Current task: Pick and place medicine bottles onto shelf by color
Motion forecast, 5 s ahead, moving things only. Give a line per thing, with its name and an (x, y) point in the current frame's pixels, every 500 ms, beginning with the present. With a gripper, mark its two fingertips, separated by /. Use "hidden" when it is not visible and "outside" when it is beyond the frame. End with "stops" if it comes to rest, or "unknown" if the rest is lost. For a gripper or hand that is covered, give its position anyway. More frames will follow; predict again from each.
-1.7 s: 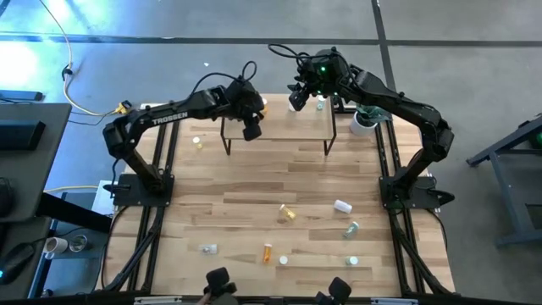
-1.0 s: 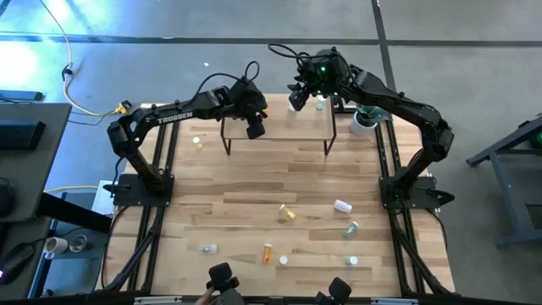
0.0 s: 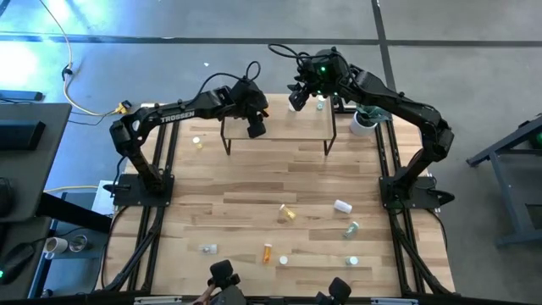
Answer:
robot's left gripper: (262, 108)/(264, 115) (262, 106)/(265, 113) (260, 112)/(263, 119) (250, 115)/(253, 122) (243, 136)/(246, 143) (239, 158)/(240, 166) (238, 175)/(238, 183) stops
robot's right gripper: (288, 86)/(294, 79) (288, 86)/(294, 79) (290, 87)/(296, 81) (292, 95)/(298, 88) (298, 126)/(303, 120) (295, 166)/(298, 158) (294, 209)/(295, 199) (290, 235)/(290, 224) (293, 246)/(290, 234) (288, 262)/(280, 250) (286, 269)/(278, 257)

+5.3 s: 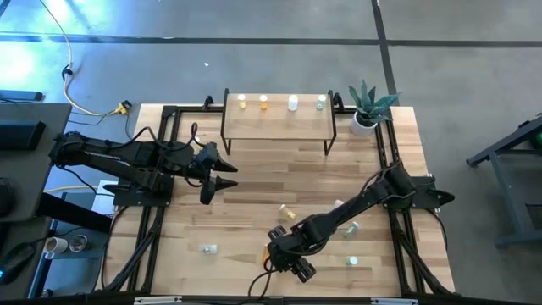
orange pill bottle with white cap: hidden hidden hidden hidden hidden (272, 191) (271, 161) (269, 137) (268, 118) (266, 112) (266, 113)
robot's left gripper: (238, 171)/(238, 184) (238, 172)/(238, 184) (238, 172)/(238, 184) (238, 168)/(239, 180) (237, 165)/(239, 177) (231, 159)/(234, 172) (228, 147)/(233, 158) (224, 135)/(231, 145) (222, 130)/(229, 139) stops
robot's right gripper: (287, 269)/(278, 257) (286, 266)/(278, 255) (285, 264)/(280, 257) (285, 263)/(282, 257) (281, 244)/(279, 238) (272, 205)/(273, 199) (270, 166)/(271, 160) (271, 116)/(272, 111) (263, 108)/(265, 103) (261, 109)/(263, 104) (264, 117)/(265, 112)

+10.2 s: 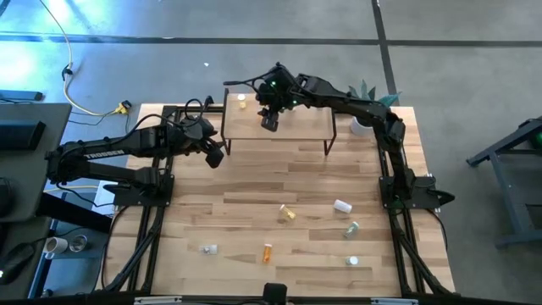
translucent white pill bottle: (208, 249) (208, 249) (208, 249) (208, 249) (208, 249) (208, 249) (208, 249) (208, 249) hidden hidden (242, 225)
robot's left gripper: (218, 133)/(225, 142) (222, 144)/(228, 154) (218, 175)/(219, 187) (203, 204)/(201, 218) (200, 224)/(196, 238) (205, 233)/(203, 247) (204, 240)/(201, 253) (206, 241)/(204, 255) (207, 244)/(205, 252) (214, 241)/(212, 250) (243, 221)/(242, 230)
robot's right gripper: (258, 114)/(260, 106) (258, 114)/(260, 106) (252, 121)/(256, 114) (243, 156)/(248, 148) (242, 164)/(247, 157) (242, 164)/(247, 156) (243, 165)/(248, 157) (243, 165)/(248, 157) (244, 167)/(249, 159) (255, 168)/(258, 160) (263, 169)/(266, 160)

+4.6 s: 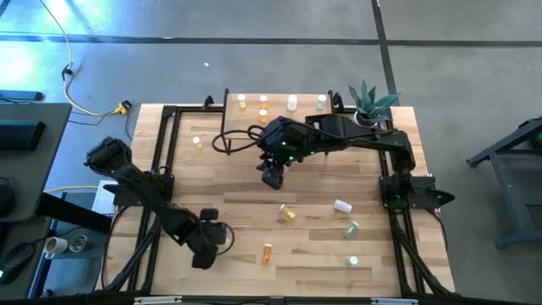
translucent white pill bottle: hidden (245, 219) (257, 190) (262, 165) (262, 142) (262, 128) (262, 128) (262, 128) (268, 123) (286, 106) (293, 103)
robot's left gripper: (219, 238)/(218, 246) (248, 216)/(247, 225) (261, 185)/(261, 195) (267, 159)/(268, 169) (265, 138)/(267, 147) (264, 126)/(267, 134) (264, 126)/(267, 134) (264, 125)/(267, 134) (260, 121)/(267, 134) (257, 115)/(264, 129) (255, 110)/(264, 123)
robot's right gripper: (258, 168)/(261, 159) (264, 169)/(267, 160) (266, 163)/(269, 154) (267, 154)/(270, 144) (265, 137)/(267, 122) (263, 131)/(264, 117) (260, 132)/(261, 120) (260, 129)/(261, 122) (264, 126)/(266, 119) (279, 110)/(280, 102) (297, 109)/(299, 102)

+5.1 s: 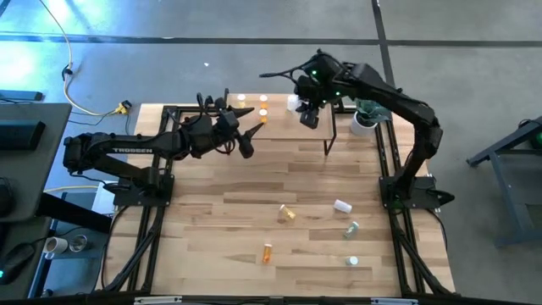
translucent white pill bottle: (294, 103) (292, 113) (291, 114) stops
robot's left gripper: (255, 109)/(263, 122) (248, 108)/(257, 120) (244, 104)/(254, 116) (244, 104)/(254, 116) (244, 104)/(254, 116) (243, 105)/(253, 117) (232, 111)/(242, 121) (222, 118)/(232, 128) (224, 122)/(233, 132) (228, 131)/(235, 143) (228, 137)/(234, 148)
robot's right gripper: (296, 111)/(298, 104) (290, 119)/(291, 112) (288, 120)/(290, 114) (288, 120)/(289, 114) (288, 119)/(290, 112) (287, 117)/(290, 109) (292, 114)/(295, 105) (303, 143)/(304, 136) (314, 167)/(318, 160) (333, 192)/(341, 188) (345, 222)/(353, 218)

